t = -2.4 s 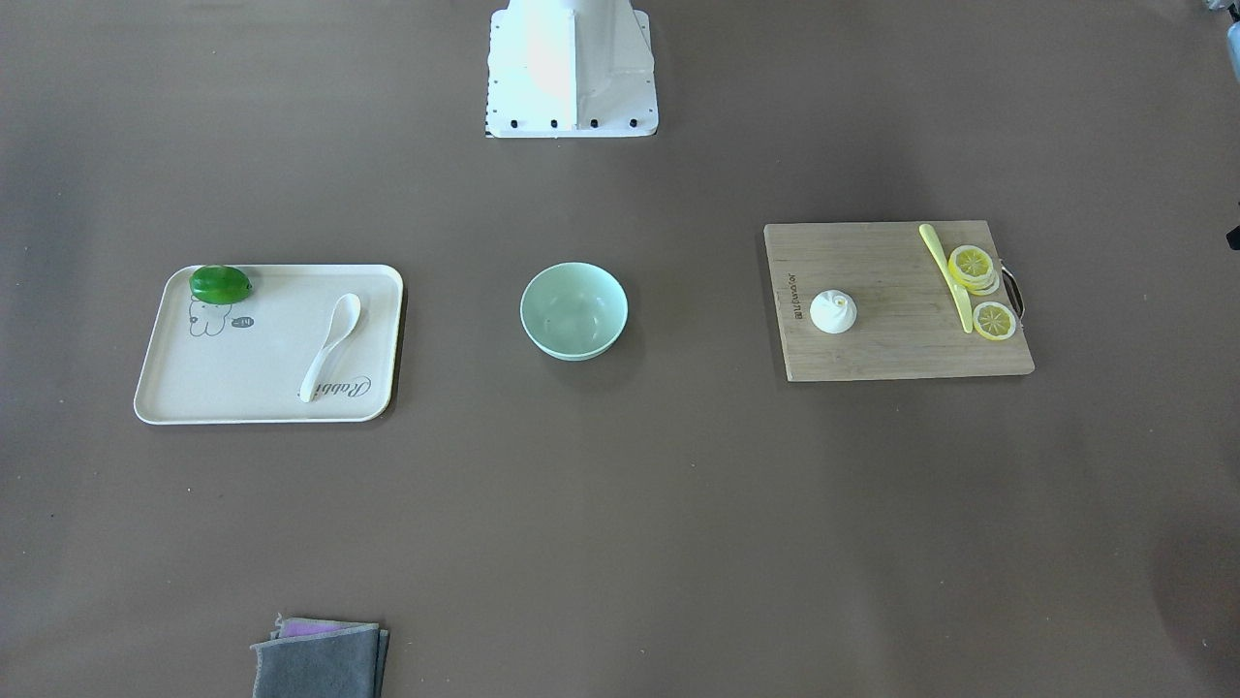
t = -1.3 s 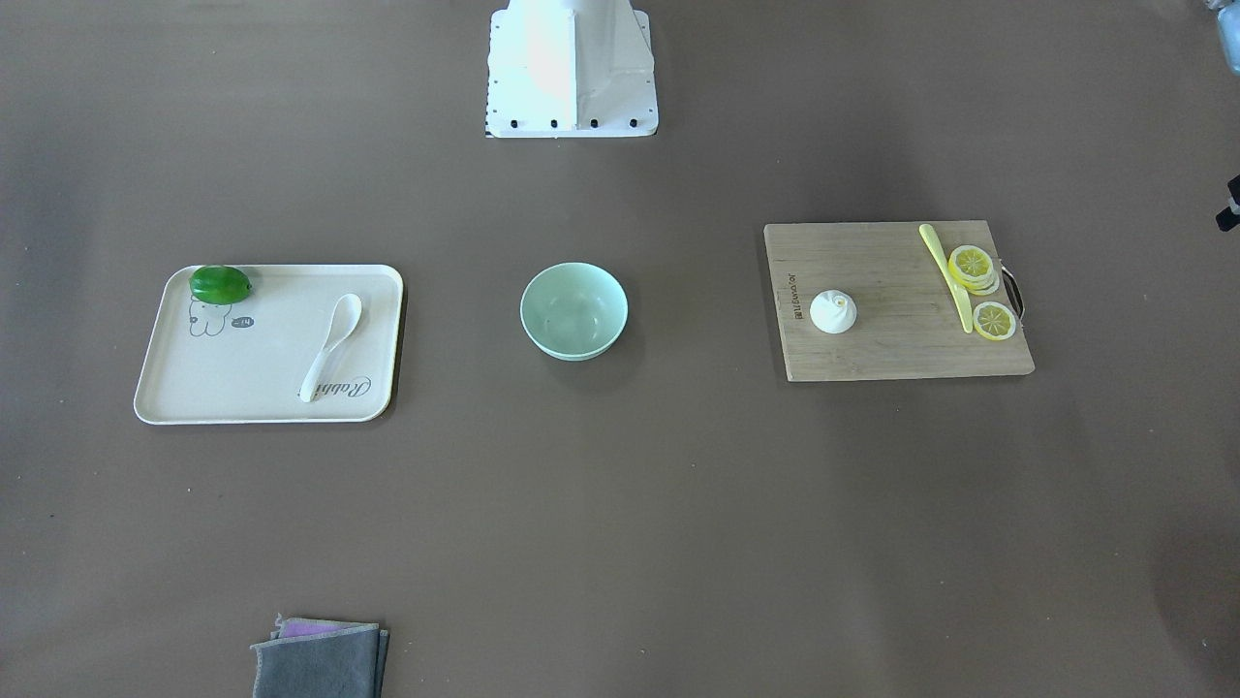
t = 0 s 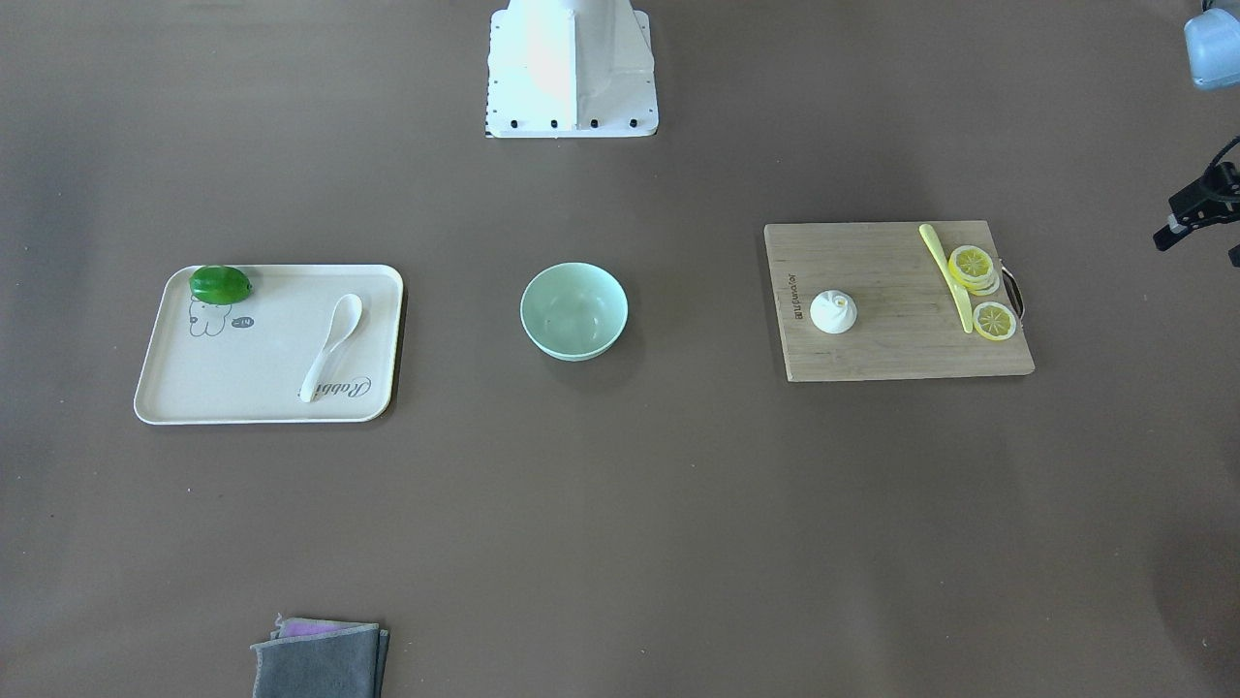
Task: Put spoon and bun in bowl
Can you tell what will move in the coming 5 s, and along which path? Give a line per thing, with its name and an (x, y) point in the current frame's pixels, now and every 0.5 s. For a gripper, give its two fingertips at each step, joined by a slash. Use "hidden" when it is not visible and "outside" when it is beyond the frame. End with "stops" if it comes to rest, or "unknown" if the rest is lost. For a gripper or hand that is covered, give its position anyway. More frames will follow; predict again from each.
white ceramic spoon: (333, 343) (333, 343) (333, 343) (333, 343) (333, 343) (332, 342) (362, 338) (442, 332) (516, 332) (558, 332) (558, 332)
robot's left gripper: (1230, 260)/(1160, 245) (1135, 290)/(1066, 278) (1048, 305)/(981, 295) (986, 314)/(919, 306) (983, 316)/(916, 309) (984, 316)/(917, 309) (984, 315)/(917, 307) (984, 315)/(918, 307) (980, 320)/(913, 313) (910, 332)/(845, 328) (857, 317)/(798, 313)
robot's right gripper: outside (4, 331)/outside (190, 355)/(120, 369) (312, 350)/(255, 354) (346, 341)/(309, 341) (344, 339)/(326, 339) (347, 334)/(343, 334) (479, 320)/(475, 320) (564, 298)/(556, 298) (552, 301)/(493, 298) (438, 320)/(370, 319)

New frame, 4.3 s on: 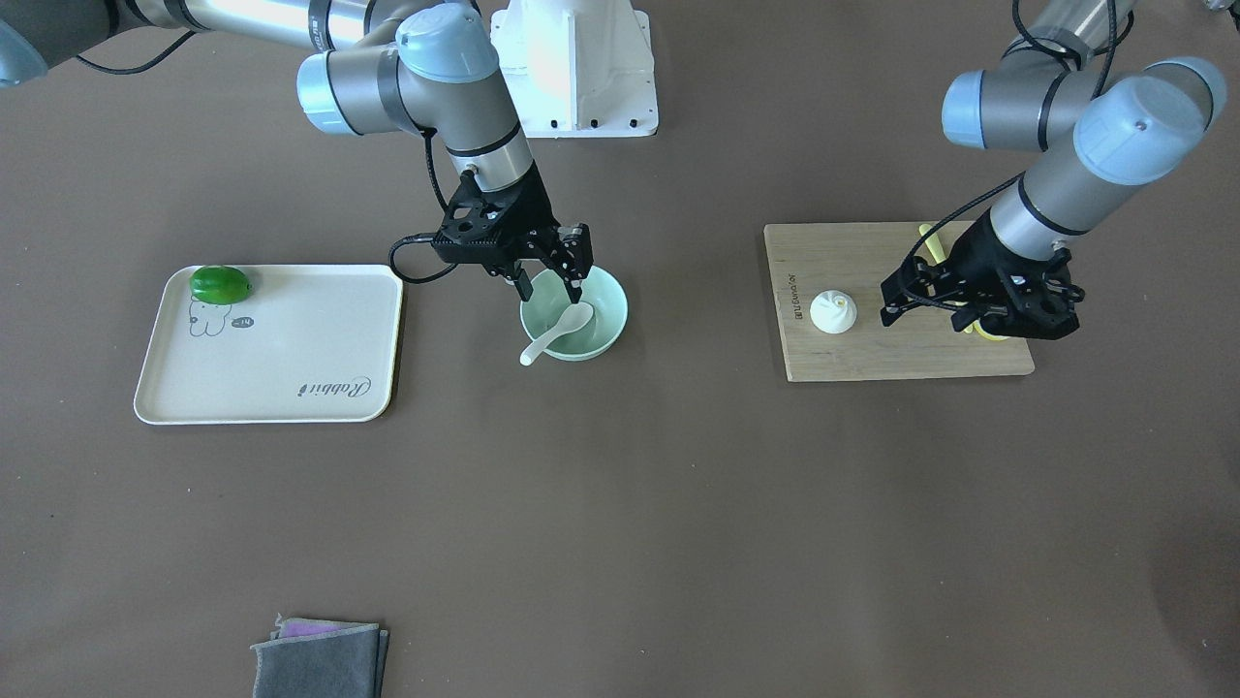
white bun: (833, 310) (834, 310) (835, 310) (810, 311) (732, 313) (654, 316) (593, 313) stops
robot's left gripper: (955, 326)/(889, 320) (865, 328)/(803, 324) (865, 301)/(811, 294) (838, 295)/(837, 295) (797, 291)/(797, 291) (665, 296)/(665, 296) (590, 279)/(589, 278) (682, 295)/(621, 279) (933, 327)/(861, 302) (1216, 325)/(1131, 301) outside
robot's right gripper: (574, 301)/(534, 299) (473, 313)/(406, 310) (427, 323)/(358, 322) (422, 323)/(353, 322) (398, 327)/(329, 324) (274, 341)/(205, 339) (217, 346)/(147, 345) (193, 347)/(123, 345) (93, 339)/(19, 343) outside outside

